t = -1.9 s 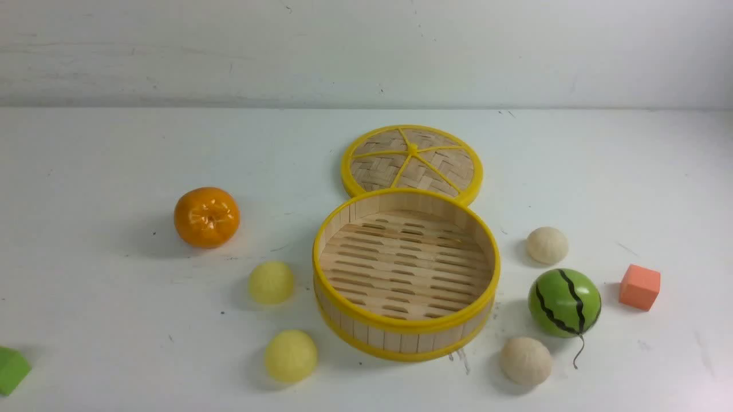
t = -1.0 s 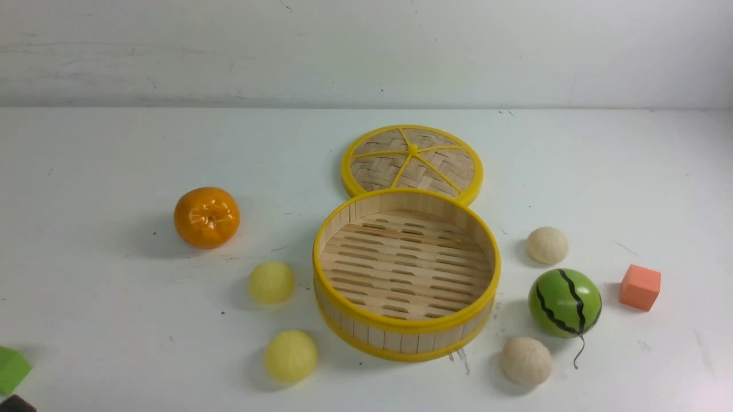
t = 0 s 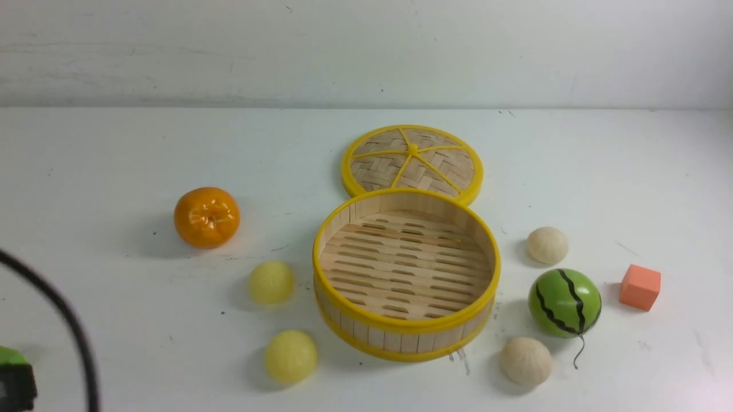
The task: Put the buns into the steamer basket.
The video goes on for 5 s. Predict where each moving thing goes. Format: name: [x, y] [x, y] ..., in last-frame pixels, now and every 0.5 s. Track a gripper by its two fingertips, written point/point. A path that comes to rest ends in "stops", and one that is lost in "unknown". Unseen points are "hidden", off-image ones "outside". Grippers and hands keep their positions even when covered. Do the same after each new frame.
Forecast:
yellow bun: [291, 356] [291, 356] [291, 356] [291, 356] [292, 345] [352, 296] [394, 279] [397, 287] stops
yellow bun: [271, 283] [271, 283] hidden hidden hidden [271, 283] [271, 283] [271, 283] [271, 283] [271, 283] [272, 258]
robot's left gripper: [5, 377]/[5, 377] [197, 354]/[197, 354] [291, 342]/[291, 342] [291, 334]/[308, 341] [296, 346]/[297, 346] [378, 244]/[378, 244] [394, 276]/[397, 278] [289, 201]/[311, 209] [261, 255]/[276, 259] [265, 265]/[284, 272] [269, 265]/[269, 265]

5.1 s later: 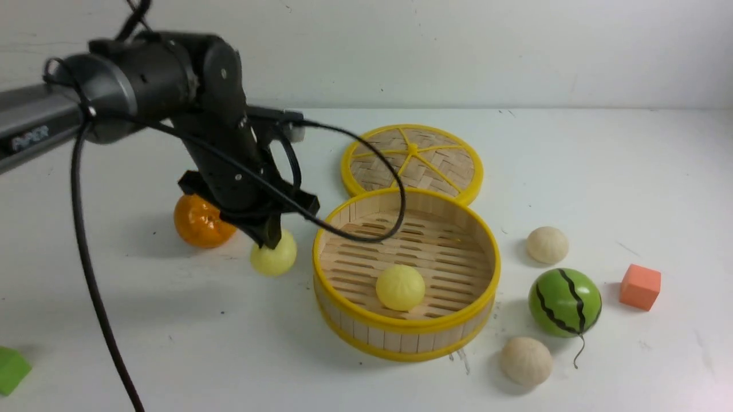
yellow bun: [273, 252] [336, 251] [363, 250] stops
robot's left gripper: [275, 239]/[275, 239] [376, 226]/[376, 226] [343, 207]/[373, 219] [236, 217]/[236, 217] [110, 392]/[111, 392] outside outside stops
robot's right gripper: outside outside outside outside outside outside outside [632, 373]/[647, 372] [518, 345]/[544, 338] [508, 345]/[530, 339] [511, 344]/[525, 341]

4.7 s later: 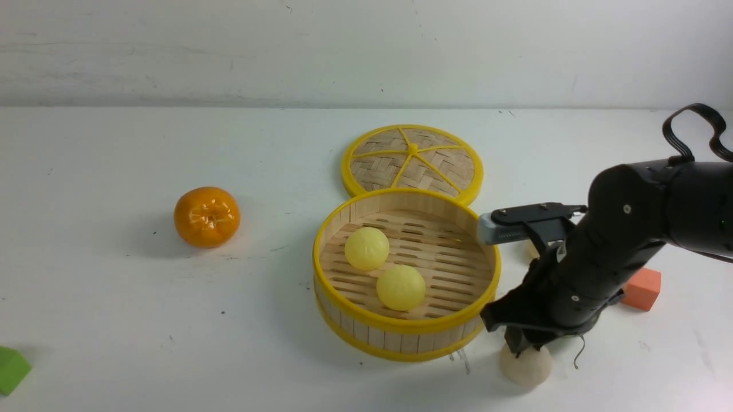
white bun: [526, 360] [525, 362] [530, 360] [531, 360] [527, 360] [524, 359] [530, 344] [494, 310] [440, 273] [447, 271] [459, 270]
robot's right gripper: [508, 345]/[529, 339] [518, 343]/[519, 342] [523, 328]/[524, 328] [534, 325]/[535, 324] [522, 351]/[542, 346] [519, 346]/[536, 342] [529, 343]/[531, 343] [474, 257]/[476, 256] [443, 264]/[445, 263] [447, 243]/[451, 243] [457, 263]/[467, 262]

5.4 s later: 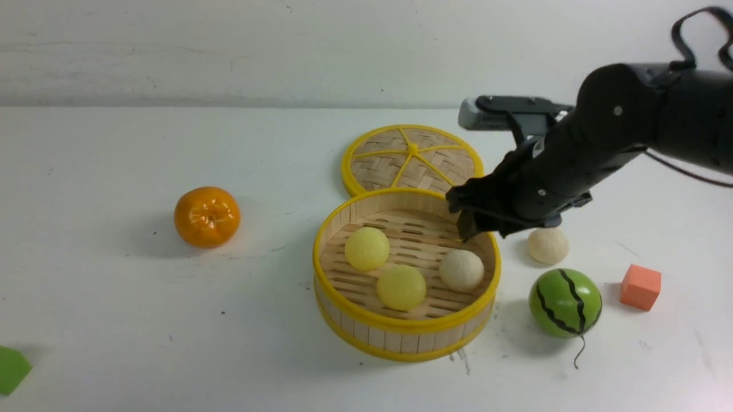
white bun: [547, 245] [547, 245] [547, 245] [547, 245] [547, 245] [548, 245] [507, 233] [455, 219] [428, 221] [424, 228] [425, 228]
robot's right gripper: [461, 231]/[496, 229] [593, 198]/[612, 196] [590, 219]/[604, 218] [535, 228]/[554, 228] [537, 226]/[556, 226] [537, 232]/[555, 232] [555, 221]/[556, 221] [448, 189]/[450, 189] [421, 220]/[439, 216] [508, 220]/[537, 213] [655, 301]/[655, 301]

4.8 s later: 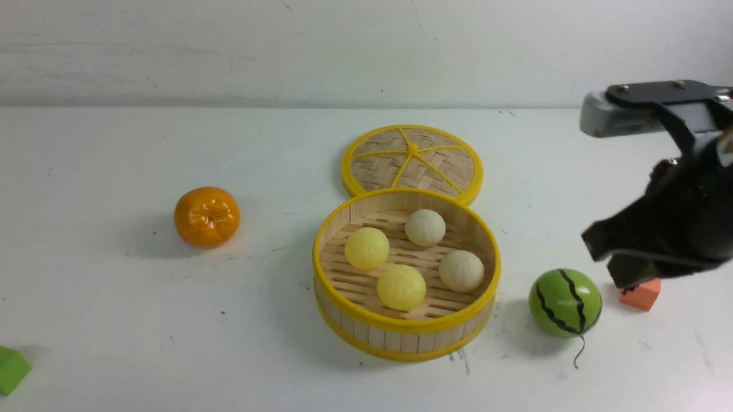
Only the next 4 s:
robot's left gripper: outside outside outside outside outside outside [49, 381]/[58, 382] outside outside
robot's right gripper: [615, 272]/[615, 271] [677, 313]/[678, 313] outside outside outside stops

